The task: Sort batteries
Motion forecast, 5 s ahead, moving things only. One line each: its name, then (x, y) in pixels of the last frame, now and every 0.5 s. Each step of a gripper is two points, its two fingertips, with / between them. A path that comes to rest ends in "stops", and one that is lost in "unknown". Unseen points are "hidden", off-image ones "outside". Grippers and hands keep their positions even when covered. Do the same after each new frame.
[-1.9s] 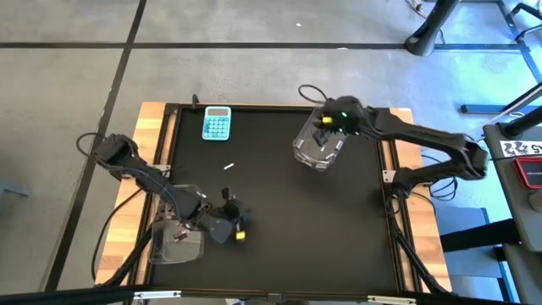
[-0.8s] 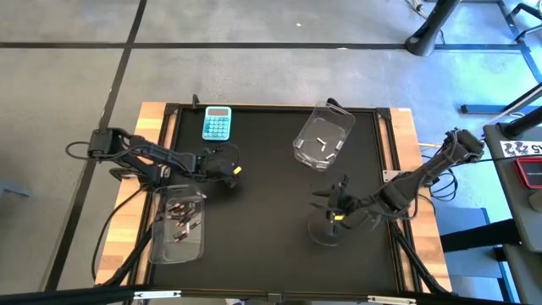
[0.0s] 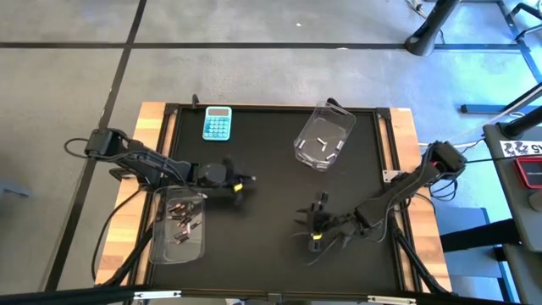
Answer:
small silver battery: (253, 178) (257, 211) (257, 213) (256, 213) (256, 213) (257, 212) (269, 197) (291, 172) (303, 160) (314, 149) (317, 147)
left gripper: (253, 180)/(252, 176) (257, 213)/(257, 209) (258, 213)/(258, 210) (257, 214)/(257, 211) (257, 215)/(257, 211) (255, 213)/(257, 208) (253, 209)/(256, 200) (252, 205)/(253, 194) (252, 204)/(253, 194) (252, 203)/(253, 193) (247, 198)/(250, 186)
right gripper: (294, 221)/(296, 211) (271, 225)/(268, 215) (259, 219)/(257, 208) (257, 217)/(256, 210) (256, 216)/(256, 211) (257, 214)/(257, 211) (270, 199)/(270, 196) (293, 175)/(292, 170) (305, 162)/(304, 158) (317, 149)/(315, 145) (324, 148)/(318, 140)

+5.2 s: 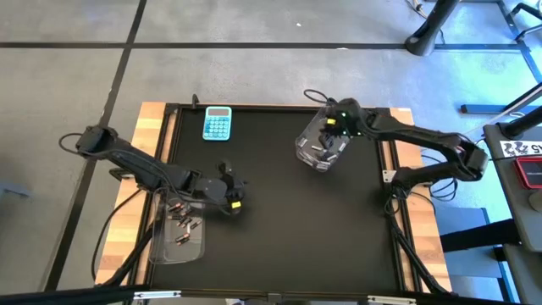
clear container with black-and-copper batteries: (178, 224) (178, 224) (178, 224) (176, 234) (180, 232) (175, 239) stops
left gripper: (245, 195)/(248, 182) (209, 203)/(207, 188) (196, 199)/(193, 188) (190, 202)/(188, 196) (190, 201)/(188, 196) (194, 201)/(191, 192) (200, 198)/(196, 188) (204, 197)/(197, 188) stops
right gripper: (326, 149)/(318, 139) (303, 169)/(304, 160) (300, 180)/(301, 171) stops

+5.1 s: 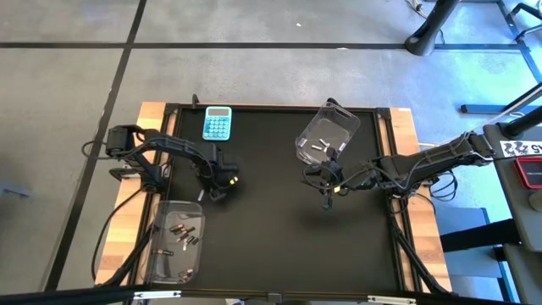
small silver battery: (201, 195) (200, 195) (198, 195) (200, 195) hidden hidden hidden hidden hidden hidden (276, 201)
left gripper: (208, 195)/(198, 186) (205, 195)/(197, 188) (202, 196)/(196, 190) (215, 187)/(211, 184) (240, 178)/(237, 174) (251, 190)/(249, 186) (264, 200)/(263, 196) (269, 201)/(267, 196) (257, 204)/(253, 197) (245, 207)/(239, 198) (237, 209)/(230, 199)
right gripper: (300, 181)/(302, 173) (300, 181)/(302, 173) (300, 181)/(302, 173) (300, 181)/(302, 173) (299, 183)/(301, 175) (299, 193)/(301, 185) (301, 209)/(302, 200) (299, 210)/(299, 202) (289, 207)/(289, 200) (280, 203)/(279, 198) (275, 204)/(275, 200)

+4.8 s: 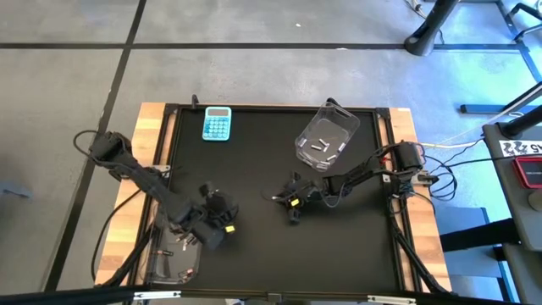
small silver battery: (317, 147) (317, 147) (317, 147) (317, 147) (317, 148) (317, 149) hidden hidden hidden hidden (340, 149)
small silver battery: (275, 198) (277, 206) (308, 153) hidden hidden (320, 143) hidden hidden hidden hidden hidden
clear container with silver batteries: (328, 137) (328, 137) (328, 137) (326, 137) (326, 136) (326, 135) (328, 134) (330, 134) (336, 134) (343, 134) (348, 134)
right gripper: (274, 201)/(274, 197) (277, 208)/(276, 204) (308, 155)/(307, 151) (321, 146)/(318, 141) (324, 147)/(319, 140) (327, 148)/(320, 138) (319, 157)/(312, 149) (328, 161)/(322, 155) (338, 162)/(332, 157) (348, 162)/(343, 158) (356, 161)/(351, 158)

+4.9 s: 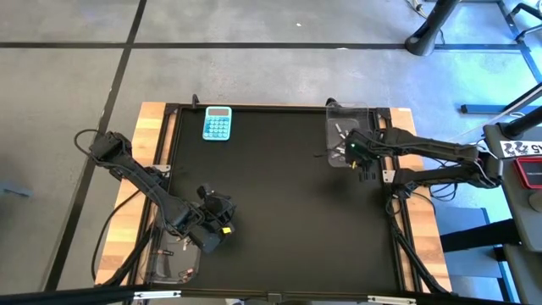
clear container with black-and-copper batteries: (175, 241) (175, 241) (175, 241) (175, 241) (175, 241) (175, 241) (176, 237) (194, 222) (231, 194) (262, 166) (274, 160)
left gripper: (237, 205)/(231, 197) (237, 205)/(231, 197) (235, 213)/(229, 204) (218, 237)/(212, 227) (188, 255)/(178, 248) (171, 268)/(159, 262) (170, 267)/(164, 263) (194, 252)/(189, 250) (234, 223)/(229, 221) (265, 195)/(260, 193) (276, 189)/(271, 187)
right gripper: (356, 162)/(351, 158) (356, 159)/(351, 155) (341, 161)/(337, 154) (312, 188)/(311, 176) (303, 202)/(301, 190) (299, 210)/(295, 197) (299, 210)/(296, 197) (304, 220)/(302, 207) (311, 228)/(309, 215) stops

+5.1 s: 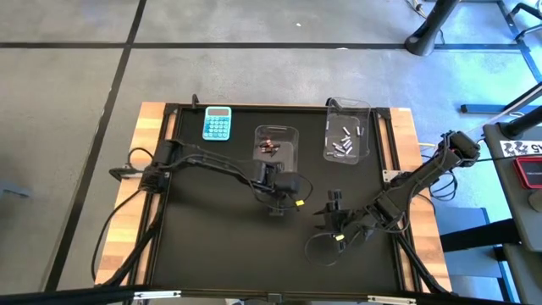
clear container with black-and-copper batteries: (275, 160) (275, 160) (275, 160) (284, 152) (294, 143) (304, 132) (308, 128) stops
left gripper: (278, 189)/(273, 187) (276, 184)/(267, 178) (242, 165)/(233, 156) (230, 179)/(222, 169) (227, 201)/(220, 191) (225, 210)/(219, 200) stops
right gripper: (314, 227)/(313, 214) (296, 215)/(297, 202) (286, 193)/(286, 182) (291, 180)/(290, 172) (300, 171)/(297, 165) (311, 159)/(307, 155) (317, 154)/(314, 150) (312, 150)/(309, 146) (309, 151)/(306, 147) (310, 149)/(306, 145) (314, 148)/(309, 143)

